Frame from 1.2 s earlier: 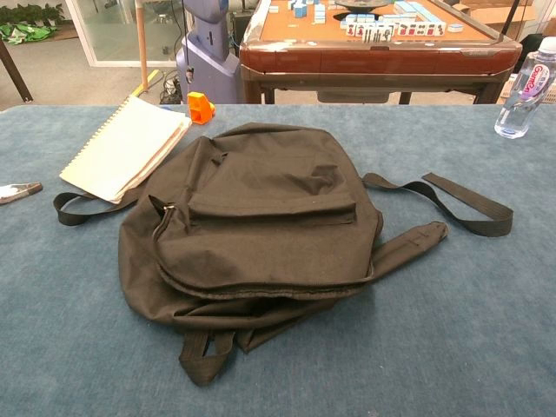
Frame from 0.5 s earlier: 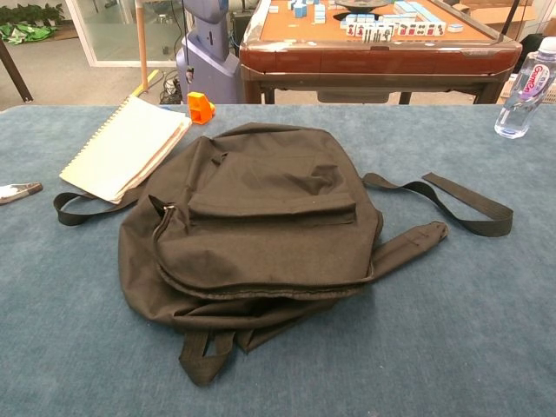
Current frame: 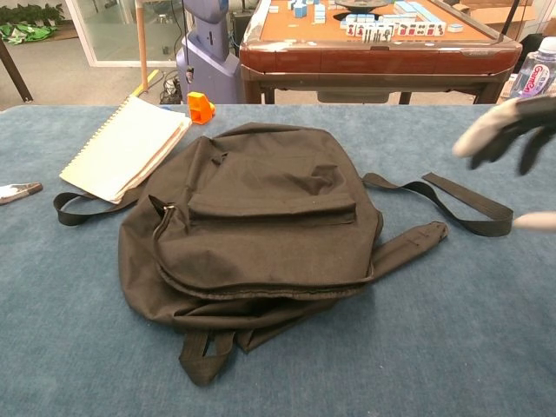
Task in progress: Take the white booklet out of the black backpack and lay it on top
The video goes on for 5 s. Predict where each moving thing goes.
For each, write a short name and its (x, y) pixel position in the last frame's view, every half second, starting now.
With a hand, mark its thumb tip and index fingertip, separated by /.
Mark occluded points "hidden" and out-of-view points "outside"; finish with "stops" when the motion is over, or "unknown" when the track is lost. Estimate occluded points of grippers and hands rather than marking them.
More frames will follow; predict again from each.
black backpack: (250, 233) (250, 233) (250, 233) (250, 233) (251, 232) (253, 226) (255, 212) stops
left robot hand: outside outside outside outside outside outside (178, 196)/(216, 134) (233, 264)/(269, 212) (242, 273)/(277, 218) (249, 271)/(280, 220) (239, 265)/(264, 221)
right robot hand: (515, 223)/(456, 151) (384, 278)/(327, 188) (319, 300)/(265, 193) (287, 249)/(253, 176) (292, 186)/(274, 170) (304, 125)/(295, 122) (313, 89)/(308, 84) (318, 90)/(313, 85) (324, 94)/(318, 89) (328, 98)/(322, 92) (332, 99)/(326, 93)

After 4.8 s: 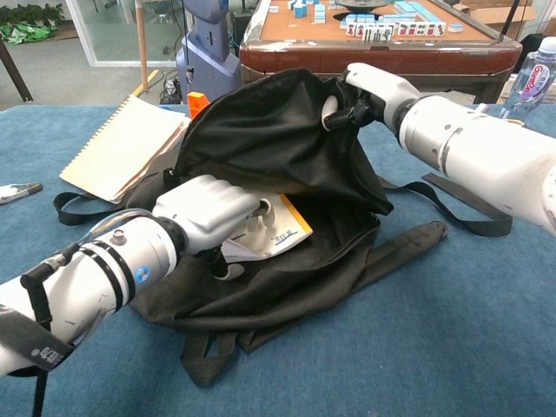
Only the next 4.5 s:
black backpack: (255, 213) (254, 209) (254, 204) (257, 200) (257, 203) (253, 213) (251, 228) stops
white booklet with yellow stripe: (242, 215) (237, 208) (237, 196) (241, 174) (228, 132) (185, 74) (103, 42) (175, 137) (218, 214) (218, 214)
left robot hand: (242, 269)/(269, 224) (234, 254)/(256, 218) (232, 225)/(245, 202) (235, 177)/(237, 162) (202, 104)/(200, 87) (142, 3)/(144, 0) outside (217, 99)/(207, 79) (186, 54)/(172, 57) (52, 149)/(65, 88)
right robot hand: (331, 98)/(325, 92) (333, 100)/(327, 94) (336, 95)/(330, 88) (346, 82)/(340, 75) (354, 87)/(347, 80) (350, 126)/(339, 114) (328, 202)/(297, 166) (365, 108)/(339, 49) (419, 89)/(393, 40) (547, 97)/(507, 79)

